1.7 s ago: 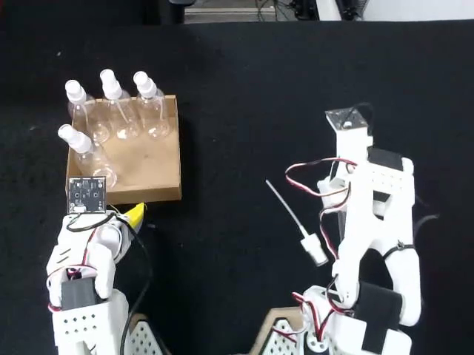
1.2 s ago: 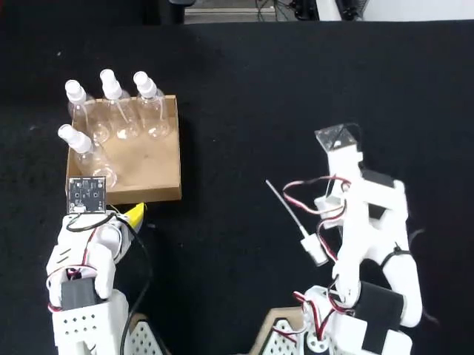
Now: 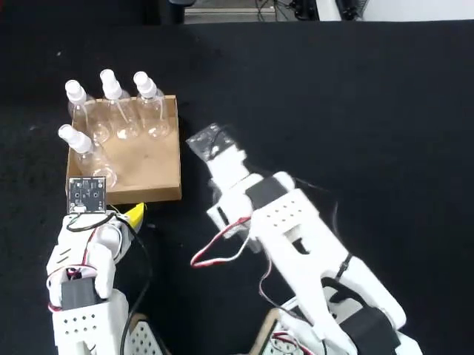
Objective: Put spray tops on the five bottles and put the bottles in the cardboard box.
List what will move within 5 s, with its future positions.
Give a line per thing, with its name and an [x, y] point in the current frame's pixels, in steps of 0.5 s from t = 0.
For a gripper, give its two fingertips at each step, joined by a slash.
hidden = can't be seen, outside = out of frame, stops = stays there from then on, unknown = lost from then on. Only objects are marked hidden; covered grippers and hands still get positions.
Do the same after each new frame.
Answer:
clear plastic bottle: [236, 219] [221, 218] [198, 223] [195, 226] [208, 226] [216, 226] [216, 226] [216, 226] [215, 228] [203, 239] [164, 251]
left gripper: [108, 203]/[144, 203] [108, 203]/[144, 203] [108, 203]/[144, 203] [111, 202]/[148, 202] [117, 199]/[156, 199] [132, 201]/[173, 202] [161, 210]/[204, 212] [190, 219]/[235, 222] [199, 228]/[241, 233] [193, 237]/[225, 248] [161, 239]/[179, 260]
right gripper: [224, 229]/[250, 212] [240, 216]/[271, 199] [220, 235]/[246, 213] [230, 242]/[255, 222] [275, 227]/[307, 217] [302, 217]/[338, 214] stops

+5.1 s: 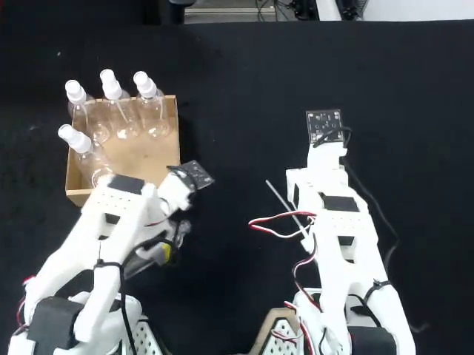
clear plastic bottle: [153, 250] [149, 266] [150, 266] [177, 257] [181, 254] stops
white spray top with tube: [303, 233] [303, 233] [303, 233] [303, 233] [303, 233] [302, 233] [307, 228] [346, 212] [360, 228] stops
left gripper: [150, 237]/[167, 260] [145, 255]/[159, 282] [147, 254]/[162, 278] [176, 243]/[192, 264] [182, 240]/[200, 259] stops
right gripper: [302, 216]/[338, 212] [302, 216]/[338, 212] [302, 218]/[338, 214] [302, 220]/[337, 216] [302, 227]/[336, 216] [301, 245]/[326, 228] [312, 244]/[326, 232] [348, 228]/[363, 221] [356, 232]/[373, 231] [365, 229]/[383, 209] [358, 241]/[363, 212]

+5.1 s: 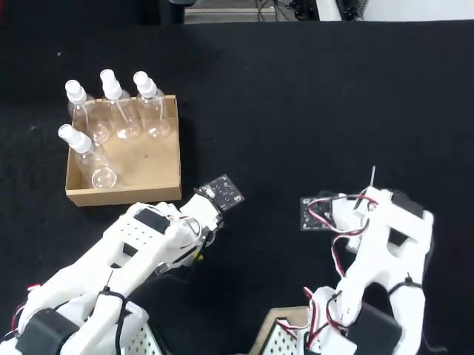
white spray top with tube: [360, 226] [362, 220] [362, 220] [360, 219] [349, 215] [361, 229] [381, 242] [383, 242] [377, 242] [364, 222] [352, 188]
right gripper: [357, 243]/[358, 213] [360, 244]/[360, 212] [365, 246]/[359, 217] [358, 242]/[360, 223] [344, 236]/[345, 220] [349, 236]/[356, 223] [364, 241]/[378, 233] [367, 240]/[382, 233] [364, 241]/[377, 230] [353, 220]/[367, 211] [343, 184]/[360, 179]

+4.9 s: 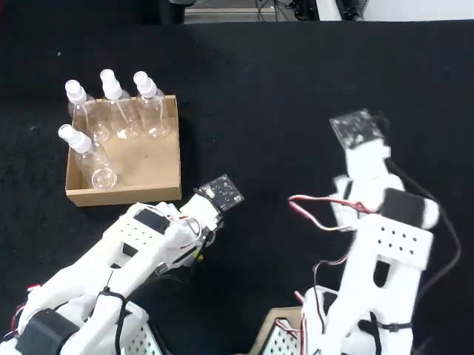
clear plastic bottle: [181, 254] [191, 237] [204, 198] [198, 185] [197, 184] [214, 196] [203, 187] [175, 165] [184, 170] [216, 186] [228, 193]
white spray top with tube: [351, 202] [356, 132] [362, 118] [327, 96] [304, 53] [283, 57] [262, 55] [236, 62] [232, 65] [243, 53] [271, 47]
left gripper: [182, 240]/[200, 259] [191, 221]/[211, 242] [203, 177]/[231, 197] [195, 161]/[230, 182] [194, 160]/[229, 180] [214, 171]/[246, 195] [202, 164]/[235, 183] [167, 150]/[206, 150] [178, 155]/[215, 159] [209, 164]/[247, 184] [222, 171]/[260, 194]
right gripper: [342, 198]/[358, 192] [348, 129]/[367, 126] [353, 109]/[376, 106] [316, 84]/[341, 81] [294, 36]/[324, 33] [271, 38]/[303, 34] [249, 36]/[282, 31] [221, 45]/[254, 40] [216, 49]/[248, 41] [229, 35]/[260, 27] [260, 28]/[292, 21]

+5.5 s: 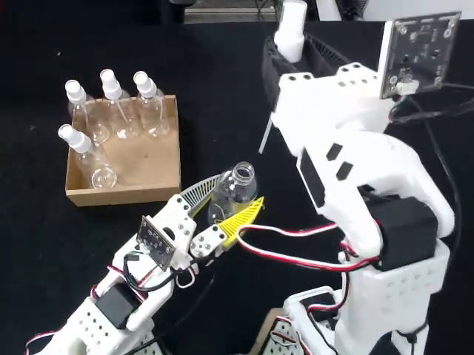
clear plastic bottle: [231, 196] [231, 196] [231, 196] [231, 196] [225, 191] [209, 180] [201, 175] [189, 169] [181, 164] [174, 159] [169, 157]
white spray top with tube: [283, 57] [253, 73] [251, 75] [232, 86] [221, 92] [208, 99] [196, 107] [191, 114] [182, 121] [173, 128] [167, 131]
left gripper: [225, 174]/[264, 197] [225, 174]/[264, 197] [225, 174]/[264, 197] [225, 174]/[264, 197] [218, 169]/[257, 192] [201, 155]/[241, 180] [192, 151]/[232, 178] [179, 148]/[220, 170] [169, 142]/[211, 160] [159, 136]/[203, 150] [156, 134]/[198, 150]
right gripper: [272, 38]/[304, 34] [236, 57]/[268, 47] [233, 59]/[265, 50] [212, 73]/[244, 60] [200, 79]/[231, 66] [187, 88]/[217, 73] [173, 98]/[203, 80] [169, 106]/[198, 86] [163, 111]/[191, 88] [156, 116]/[184, 90] [165, 115]/[181, 97]

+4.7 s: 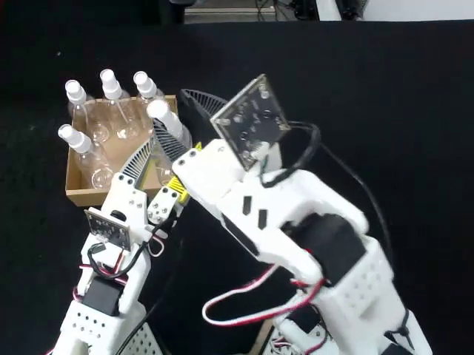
clear plastic bottle: [171, 157] [168, 158] [174, 163] [104, 185] [55, 199] [15, 198] hidden hidden hidden hidden hidden
white spray top with tube: [170, 131] [165, 132] [177, 135] [98, 155] [43, 171] [0, 167] hidden hidden hidden hidden hidden
clear bottle with white spray top: [90, 158] [90, 158] [90, 158] [90, 158] [78, 154] [94, 147] stops
left gripper: [156, 134]/[199, 146] [156, 134]/[198, 153] [163, 143]/[202, 154] [86, 177]/[125, 180] [39, 195]/[75, 189] [0, 197]/[30, 180] [0, 192]/[14, 175] [0, 190]/[0, 172] outside outside outside
right gripper: [154, 118]/[181, 90] [172, 112]/[181, 101] [189, 98]/[199, 91] stops

